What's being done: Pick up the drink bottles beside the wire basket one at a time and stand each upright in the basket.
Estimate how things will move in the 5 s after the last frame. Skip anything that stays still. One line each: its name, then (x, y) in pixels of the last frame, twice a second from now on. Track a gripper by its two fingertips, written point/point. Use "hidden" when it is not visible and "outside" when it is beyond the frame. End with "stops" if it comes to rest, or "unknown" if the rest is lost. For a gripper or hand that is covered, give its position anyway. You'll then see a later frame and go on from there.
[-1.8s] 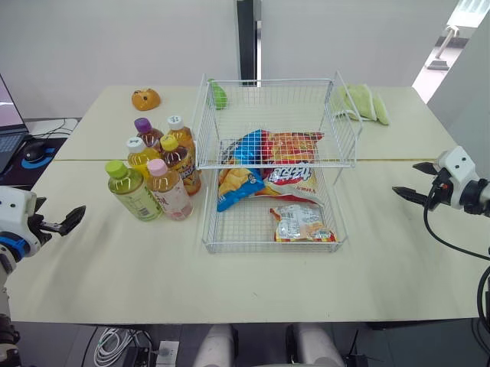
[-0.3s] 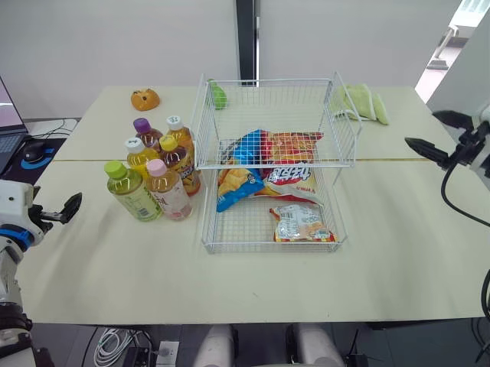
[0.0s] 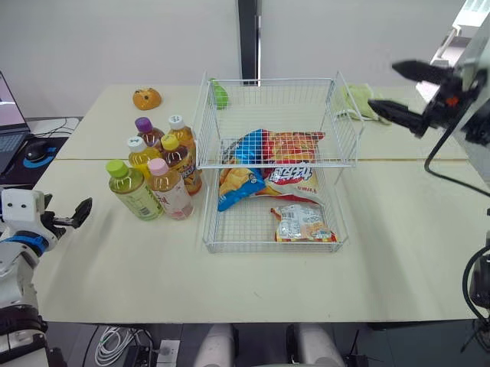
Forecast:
green tea bottle with green cap: (133, 192) (133, 192) (133, 192) (133, 192) (133, 192) (133, 192) (133, 192) (133, 192) (122, 195) (89, 188) (62, 139)
left gripper: (53, 194)/(92, 197) (58, 196)/(96, 199) (59, 202)/(98, 206) (53, 211)/(96, 212) (49, 214)/(96, 213) (76, 173)/(119, 176) (98, 163)/(136, 168) (110, 158)/(138, 163) (107, 159)/(124, 162) (75, 145)/(92, 150) (49, 76)/(65, 86)
right gripper: (391, 66)/(367, 102) (318, 45)/(312, 103) (288, 83)/(299, 135) (278, 90)/(290, 143) (269, 97)/(280, 151) (271, 94)/(280, 149) (277, 87)/(284, 143) (279, 85)/(283, 141) (280, 84)/(284, 141) stops

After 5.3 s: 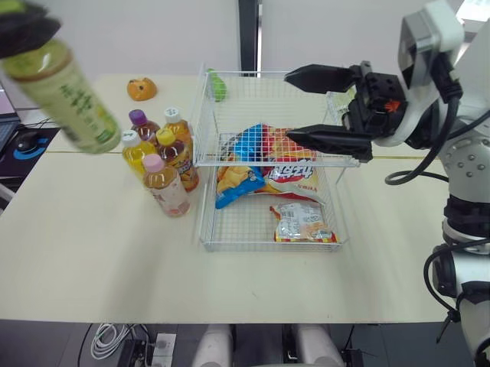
green tea bottle with green cap: (60, 88) (168, 32) (264, 55) (303, 58) (310, 63) (308, 69) (307, 75) (307, 77) (312, 80) stops
left gripper: (46, 9)/(61, 23) (157, 0)/(173, 0) (280, 2)/(292, 12) (324, 5)/(336, 17) (302, 4)/(318, 13) (264, 2)/(286, 7) (226, 0)/(253, 1) (102, 57)/(137, 67) (45, 190)/(86, 190) (59, 203)/(100, 201) (92, 157)/(130, 160)
right gripper: (284, 78)/(286, 134) (327, 65)/(312, 118) (367, 80)/(338, 126) (377, 82)/(343, 126) (378, 75)/(345, 119) (377, 65)/(345, 111) (376, 55)/(346, 103) (304, 67)/(296, 121) (273, 82)/(275, 135) (268, 89)/(271, 144) (276, 84)/(274, 139)

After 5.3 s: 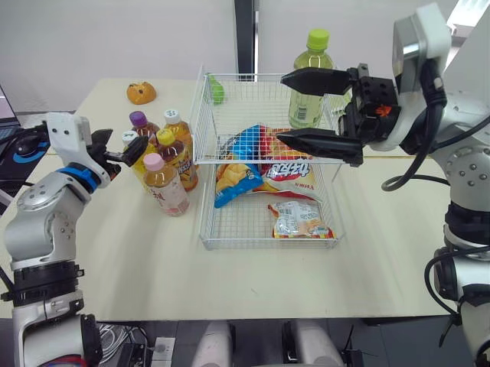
yellow drink bottle with white cap: (149, 167) (149, 167) (146, 166) (141, 168) (74, 133) (51, 63) (168, 32) (247, 61) (269, 72) (275, 76) (275, 76)
left gripper: (113, 129)/(149, 136) (117, 128)/(150, 135) (128, 130)/(145, 134) (127, 133)/(144, 139) (52, 78)/(68, 86) (2, 0)/(18, 0) (157, 0)/(173, 0) (255, 5)/(268, 18) (279, 20)/(292, 34) (288, 18)/(305, 37) (242, 0)/(269, 4)
right gripper: (280, 80)/(276, 136) (283, 77)/(276, 134) (283, 77)/(277, 133) (283, 75)/(276, 131) (279, 72)/(273, 126) (276, 62)/(268, 116) (309, 50)/(288, 103) (336, 70)/(308, 116) (347, 73)/(314, 118) (345, 74)/(313, 118) (338, 74)/(309, 117)

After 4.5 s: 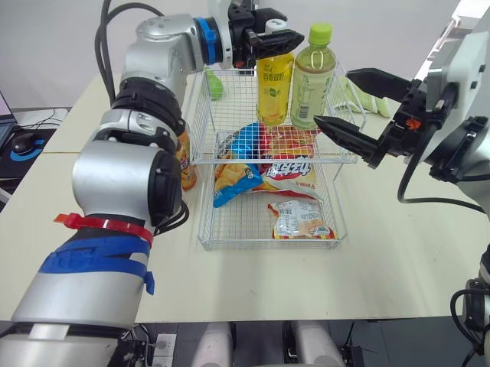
left gripper: (288, 18)/(305, 37) (242, 0)/(269, 4) (72, 12)/(112, 29) (48, 151)/(93, 152) (50, 202)/(94, 198) (67, 196)/(109, 194) (85, 189)/(124, 190) (86, 136)/(126, 139) (113, 115)/(148, 120) (127, 111)/(160, 117) (132, 111)/(157, 115)
right gripper: (345, 74)/(313, 118) (338, 74)/(309, 117) (293, 73)/(279, 122) (268, 91)/(265, 144) (264, 105)/(264, 158) (273, 115)/(271, 167) (282, 125)/(279, 176) (279, 120)/(275, 172) (277, 113)/(269, 165) (277, 110)/(266, 162) (277, 110)/(265, 161)

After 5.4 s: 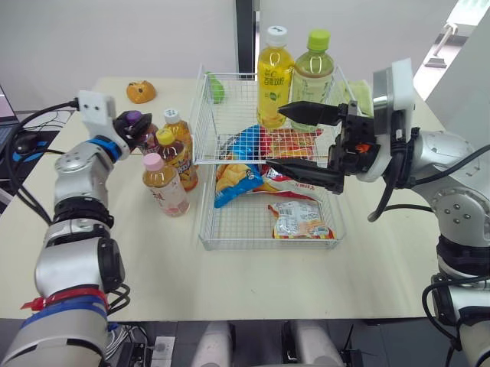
iced tea bottle with purple cap: (149, 142) (112, 129) (136, 55) (195, 32) (214, 40) (222, 52) (229, 63) (237, 75) (240, 80) stops
left gripper: (136, 111)/(152, 114) (100, 85)/(116, 94) (121, 16)/(138, 18) (194, 0)/(211, 0) (171, 31)/(194, 30) (123, 69)/(152, 68) (74, 108)/(110, 107) (25, 146)/(68, 145) (15, 181)/(60, 177) (60, 191)/(103, 196) (80, 195)/(128, 205)
right gripper: (277, 110)/(265, 161) (269, 105)/(257, 158) (273, 92)/(256, 143) (291, 82)/(268, 130) (287, 89)/(268, 138) (278, 99)/(263, 150) (269, 110)/(259, 163) (259, 120)/(255, 175) (253, 130)/(250, 186) (253, 128)/(250, 183) (248, 131)/(245, 183)

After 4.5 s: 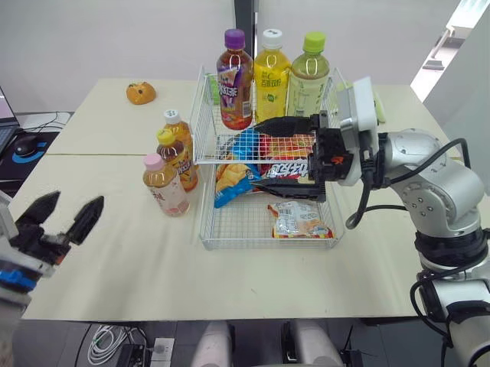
peach tea bottle with pink cap: (168, 189) (168, 189) (168, 189) (168, 189) (168, 189) (160, 188) (139, 136) (143, 66) (266, 70) (309, 94) (315, 106)
left gripper: (60, 191)/(103, 196) (80, 195)/(128, 205) (122, 165)/(163, 177) (146, 152)/(182, 162) (154, 152)/(178, 159) (145, 152)/(164, 158) (118, 87)/(140, 90) (122, 0)/(145, 0) (274, 3)/(286, 17) (332, 43)/(338, 62) (335, 56)/(344, 75)
right gripper: (253, 128)/(250, 183) (248, 131)/(245, 183) (251, 127)/(248, 182) (254, 126)/(251, 182) (258, 125)/(253, 180) (261, 123)/(253, 177) (261, 117)/(252, 169) (278, 102)/(264, 152) (354, 86)/(328, 133) (374, 115)/(347, 158) (368, 115)/(342, 158)

